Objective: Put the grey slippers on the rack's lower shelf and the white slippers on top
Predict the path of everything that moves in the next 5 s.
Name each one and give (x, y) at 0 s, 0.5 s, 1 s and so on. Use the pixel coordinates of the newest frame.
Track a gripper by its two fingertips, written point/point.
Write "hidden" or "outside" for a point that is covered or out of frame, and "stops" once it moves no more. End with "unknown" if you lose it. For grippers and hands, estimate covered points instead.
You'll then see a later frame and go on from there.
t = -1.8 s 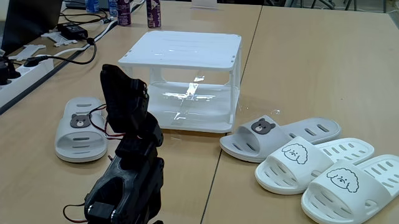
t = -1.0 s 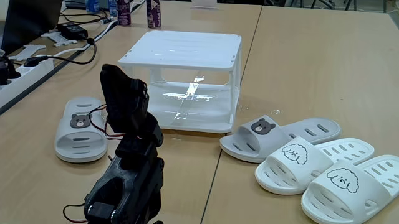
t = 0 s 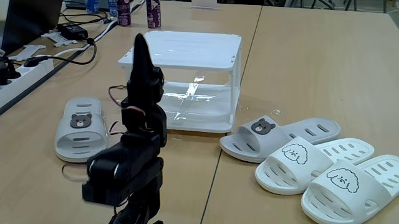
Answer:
grey bear slipper: (81, 129) (81, 129) (81, 129) (81, 129) (81, 129) (81, 129) (81, 127) (78, 124) (98, 123) (124, 120) (146, 116)
gripper: (142, 33)/(142, 33) (166, 102)/(166, 102) (91, 128)/(91, 128) (71, 134)/(70, 143) (81, 128)/(80, 137) (79, 112)/(78, 127) (79, 107)/(77, 121) (79, 105)/(79, 105) (99, 102)/(99, 103) (146, 100)/(145, 101) (151, 95)/(151, 96)

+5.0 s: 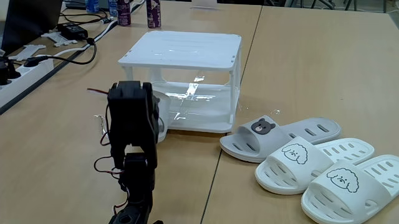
grey bear slipper: (146, 116) (151, 109) (156, 102) stops
gripper: (151, 95)/(151, 96) (154, 89)/(154, 89) (159, 82)/(159, 82) (165, 83)/(163, 95) (162, 87)/(159, 99) (149, 75)/(149, 75) (183, 127)/(183, 127) (237, 123)/(236, 129) (257, 117)/(253, 129) (272, 115)/(269, 127) (279, 116)/(279, 116)

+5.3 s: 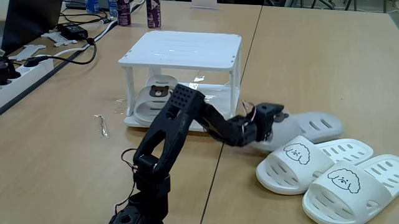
grey bear slipper: (287, 130) (275, 121) (247, 128) (229, 131) (206, 128) (193, 122) (194, 119) (198, 112) (202, 105) (205, 100) (203, 104)
gripper: (286, 106)/(286, 107) (265, 97)/(265, 97) (233, 111)/(233, 111) (216, 113)/(215, 113) (195, 106)/(195, 106) (172, 103)/(172, 103) (184, 96)/(184, 96) (193, 87)/(193, 87) (194, 75)/(193, 75) (198, 77)/(198, 80) (202, 88)/(198, 104)

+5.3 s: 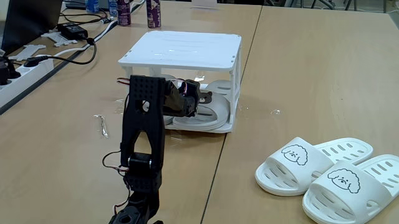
white dog slipper: (312, 166) (312, 166) (312, 166) (312, 166) (314, 165) (322, 159) (330, 153) (347, 119) (320, 56) (225, 13) (189, 13)
gripper: (199, 87)/(194, 104) (195, 69)/(195, 70) (211, 122)/(211, 122) (252, 157)/(252, 157) (284, 148)/(280, 161) (303, 141)/(300, 156) (325, 132)/(325, 133) (349, 102)/(349, 103) (323, 36)/(322, 36) outside outside

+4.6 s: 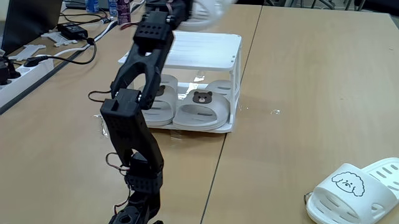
white dog slipper: (203, 6) (185, 15) (168, 23) (158, 31) (158, 39) stops
gripper: outside outside (140, 1)/(140, 1) (159, 16)/(159, 17) (161, 17)/(158, 34) (160, 19)/(157, 38) (156, 16)/(154, 31) (160, 19)/(160, 19) (187, 93)/(187, 93) (259, 163)/(259, 163) (304, 193)/(304, 193)

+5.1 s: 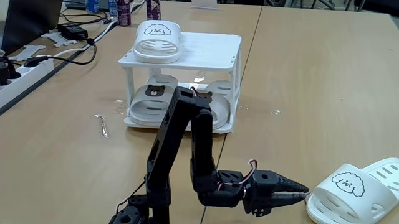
white dog slipper: (360, 192) (360, 191) (360, 191) (365, 191) (372, 173) (368, 95) (272, 33) (211, 20) (206, 24) (208, 36) (204, 37)
gripper: (308, 192)/(308, 193) (331, 187)/(327, 198) (343, 176)/(339, 191) (366, 170)/(362, 184) (377, 165)/(377, 166) (381, 77)/(380, 78) (270, 3)/(269, 3) outside/(196, 0) (209, 4)/(209, 5) (215, 20)/(215, 20) (199, 16)/(197, 28)

